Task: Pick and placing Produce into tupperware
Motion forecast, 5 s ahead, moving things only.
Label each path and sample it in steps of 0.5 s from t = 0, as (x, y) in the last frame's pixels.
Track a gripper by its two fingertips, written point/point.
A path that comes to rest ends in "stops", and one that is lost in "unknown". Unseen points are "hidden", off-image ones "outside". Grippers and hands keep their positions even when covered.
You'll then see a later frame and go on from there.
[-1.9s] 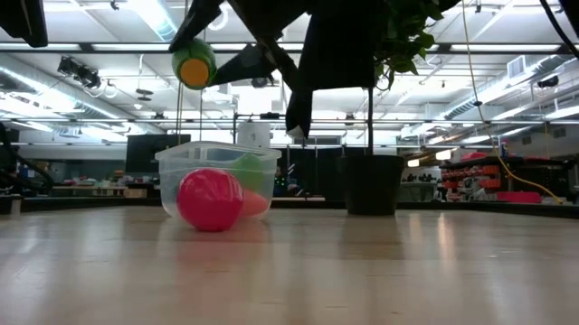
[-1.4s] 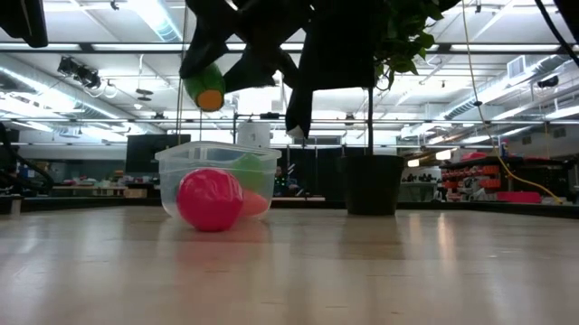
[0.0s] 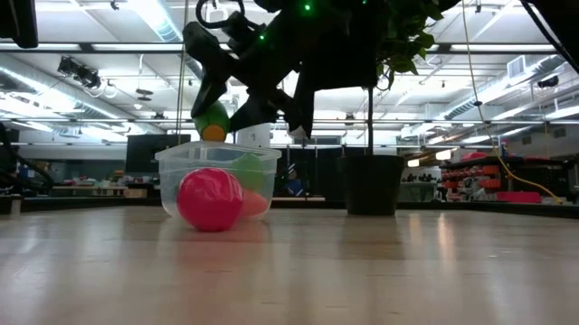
green toy papaya with orange end: (212, 121) (211, 125) (206, 157) stops
robot's left gripper: (27, 47)/(6, 36) (27, 47)/(6, 36) (27, 47)/(6, 36) (28, 47)/(7, 36) (28, 46)/(7, 34) (26, 45)/(5, 33) (21, 43)/outside (21, 43)/outside (18, 41)/outside stops
robot's right gripper: (195, 116)/(224, 131) (191, 121)/(222, 137) (189, 121)/(222, 139) (177, 61)/(209, 90) (240, 27)/(274, 75) (185, 101)/(238, 142) (218, 144)/(273, 170) (209, 152)/(273, 176) (191, 197)/(262, 216) (172, 199)/(242, 215) (178, 196)/(240, 209)

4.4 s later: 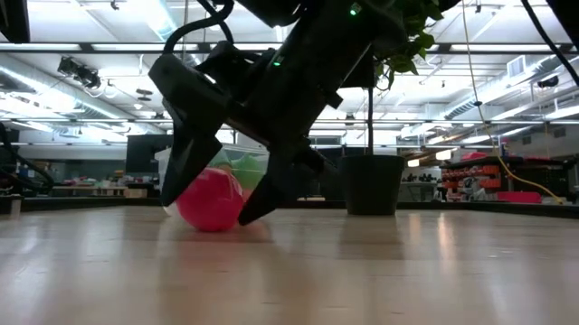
round red toy fruit: (210, 200) (210, 200) (210, 200) (198, 168) (178, 114) (177, 96) (197, 125) (200, 138) hidden hidden hidden
robot's right gripper: (173, 202)/(246, 222) (177, 196)/(240, 209) (184, 198)/(235, 208) (179, 197)/(230, 211) (118, 84)/(175, 121) (166, 106)/(204, 119) (170, 110)/(199, 113) (182, 134)/(211, 134) (178, 134)/(212, 134) (181, 82)/(209, 83) (201, 44)/(233, 63)

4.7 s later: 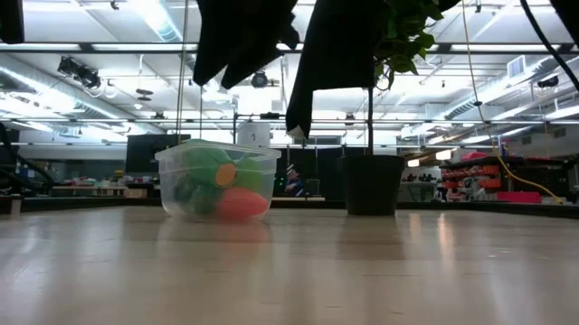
robot's left gripper: (11, 41)/outside (20, 43)/outside (36, 49)/(19, 37) (46, 53)/(32, 42) (62, 60)/(54, 51) (56, 62)/(47, 53) (47, 64)/(37, 54) (89, 76)/(86, 70) (109, 83)/(110, 78) (129, 88)/(132, 83) (233, 71)/(245, 65)
robot's right gripper: (204, 82)/(229, 85) (222, 24)/(257, 59) outside/(365, 6) outside outside outside outside (461, 13)/(461, 13) (457, 50)/(457, 50) (452, 71)/(452, 72) (452, 115)/(452, 115)

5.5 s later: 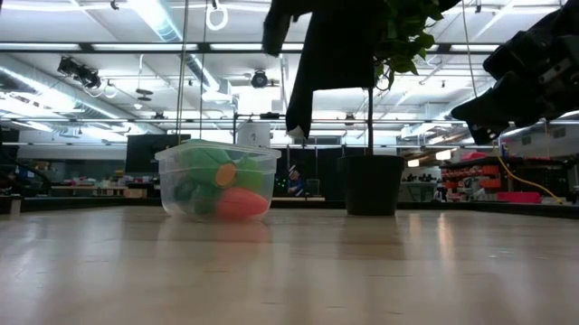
robot's left gripper: outside (350, 48)/(351, 47) outside outside (177, 23)/(177, 22) (172, 37)/(172, 37) (156, 29)/(156, 29) (157, 38)/(157, 38) (157, 46)/(157, 45) (149, 49)/(149, 49) (143, 69)/(143, 69)
robot's right gripper: (451, 118)/(451, 118) (448, 120)/(448, 121) (444, 129)/(444, 129) (444, 149)/(444, 149) (436, 152)/(436, 152) (431, 140)/(431, 140) (429, 136)/(429, 136) (429, 135)/(429, 135) (427, 129)/(427, 129) (423, 113)/(423, 113) (426, 99)/(426, 100)

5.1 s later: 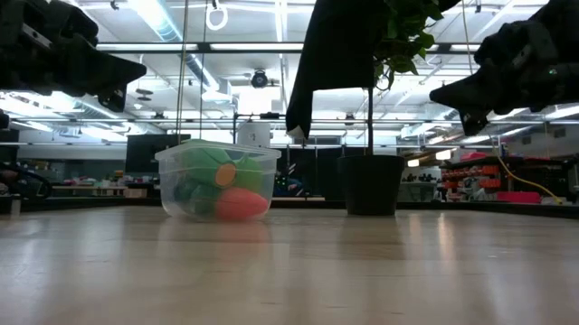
robot's right gripper: (428, 100)/(428, 100) (431, 58)/(431, 58) (448, 61)/(448, 61) (456, 73)/(456, 73) (451, 84)/(451, 85) stops

